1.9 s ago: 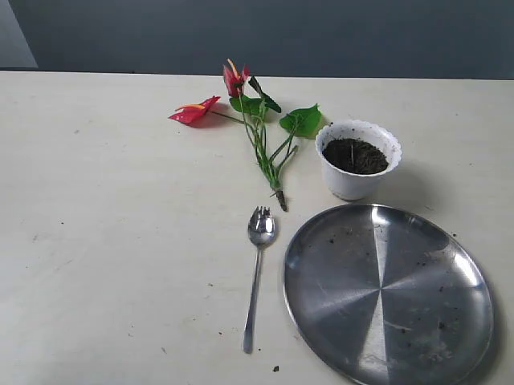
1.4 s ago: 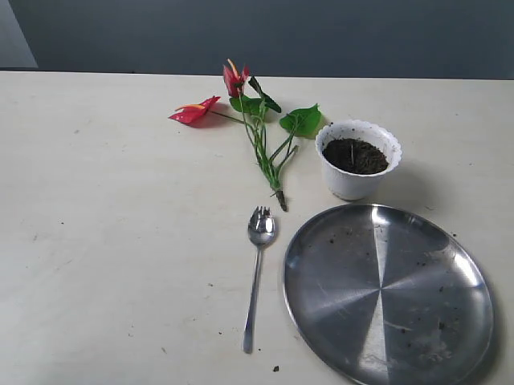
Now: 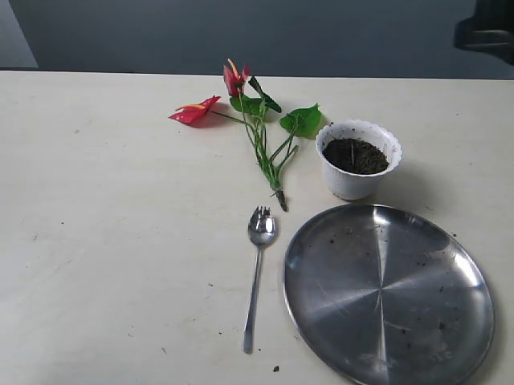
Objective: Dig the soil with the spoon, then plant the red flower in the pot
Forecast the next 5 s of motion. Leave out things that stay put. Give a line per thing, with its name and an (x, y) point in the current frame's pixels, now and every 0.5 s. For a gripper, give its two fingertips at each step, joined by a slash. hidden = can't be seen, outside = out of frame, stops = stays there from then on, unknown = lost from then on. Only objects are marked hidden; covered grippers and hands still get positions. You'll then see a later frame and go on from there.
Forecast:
metal spoon: (257, 274) (257, 274) (257, 274) (257, 274) (257, 274) (257, 274) (257, 274) (256, 274) (252, 227) (247, 180) hidden
robot's right gripper: (473, 4)/(473, 4) outside (271, 115)/(274, 113) (236, 217)/(258, 205) (249, 259)/(273, 250) (229, 261)/(255, 255) (238, 269)/(263, 262) (241, 277)/(266, 271) (236, 274)/(239, 273) (231, 177)/(234, 175) (342, 46)/(343, 43)

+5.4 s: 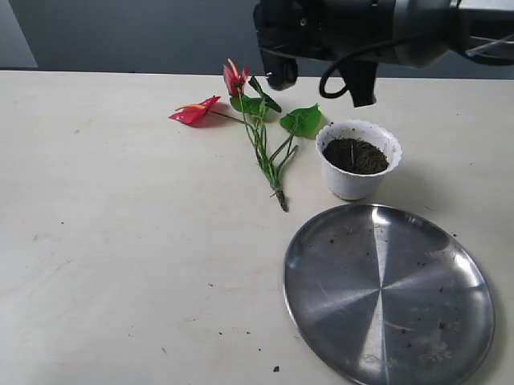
metal spoon: hidden (410, 81) (402, 94) (392, 105) (389, 100) (390, 94) (386, 102) (383, 102) (385, 103) (387, 106) (396, 103)
robot's right gripper: (368, 18)/(367, 14) (425, 54)/(424, 52) (398, 88)/(397, 86) (382, 115)/(380, 113) (379, 110)/(377, 108) (380, 97)/(378, 95) (375, 113)/(373, 111) (373, 111)/(371, 109) (378, 92)/(376, 90) (378, 112)/(376, 110) (379, 103)/(377, 101)

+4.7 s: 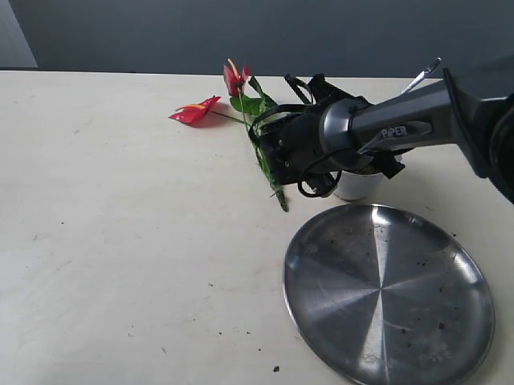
metal spoon: (388, 107) (402, 100) (414, 82) (419, 86) hidden (430, 210) (426, 244) (397, 282) (394, 294) (387, 295) (385, 294)
robot's right gripper: (378, 113)/(376, 111) (386, 101)/(384, 99) (407, 83)/(405, 81) (414, 88)/(411, 86) (441, 131)/(439, 129) (441, 189)/(441, 186) (426, 223)/(428, 220) (393, 290)/(395, 287) (394, 298)/(396, 295) (387, 293)/(396, 278) (360, 244)/(375, 227)

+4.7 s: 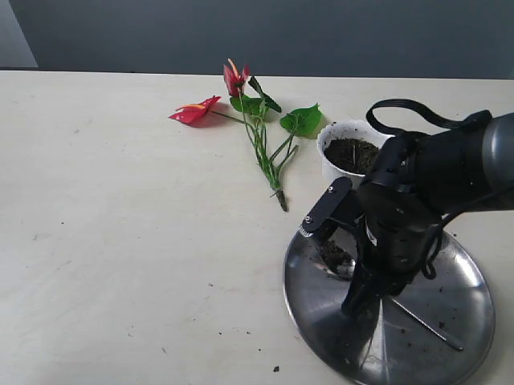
red flower with green leaves: (254, 125) (254, 125) (254, 125) (254, 125) (254, 124) (249, 111) (237, 48) (282, 6) (375, 17) (409, 32) (392, 45)
robot's right gripper: (387, 292)/(399, 272) (326, 192)/(343, 177) (245, 153)/(281, 133) (241, 116)/(275, 105) (238, 148)/(267, 138) (245, 134)/(248, 133) (215, 52)/(219, 52) outside outside (402, 39)/(407, 40) (372, 50)/(377, 50)

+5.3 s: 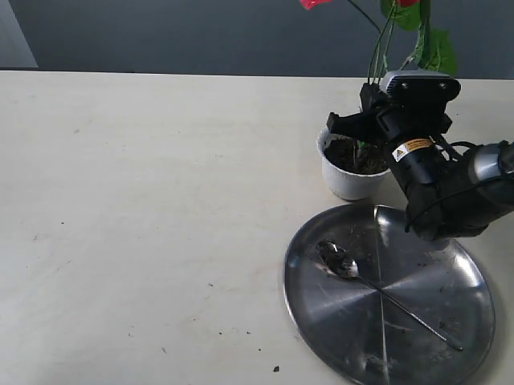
red flower with green leaves: (384, 55) (401, 61) (393, 67) (373, 69) (374, 70) (376, 71) (377, 73) (358, 76) (353, 79) (422, 71) (420, 71)
robot's right gripper: (364, 84)/(368, 84) (373, 98)/(377, 98) (366, 112)/(370, 112) (352, 119)/(356, 120) (354, 124)/(358, 124) (359, 135)/(362, 136) (357, 139)/(361, 140) (347, 141)/(351, 142) (346, 145)/(350, 145) (383, 140)/(387, 140) (379, 135)/(383, 136)

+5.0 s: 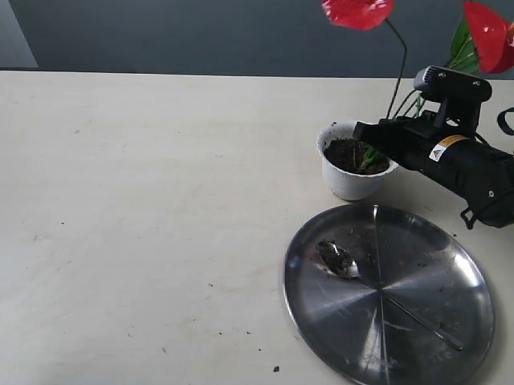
red flower with green leaves: (420, 71) (377, 76) (368, 77) (362, 78) (360, 80) (376, 83) (410, 108) (418, 116) (422, 100) (426, 83) (430, 80)
robot's right gripper: (379, 135)/(383, 136) (351, 141)/(354, 141) (350, 141)/(354, 141) (344, 143)/(357, 143) (334, 143)/(360, 142) (335, 150)/(371, 148) (351, 179)/(389, 176) (352, 182)/(390, 178) (357, 172)/(396, 167) (360, 170)/(399, 164) (378, 171)/(422, 164)

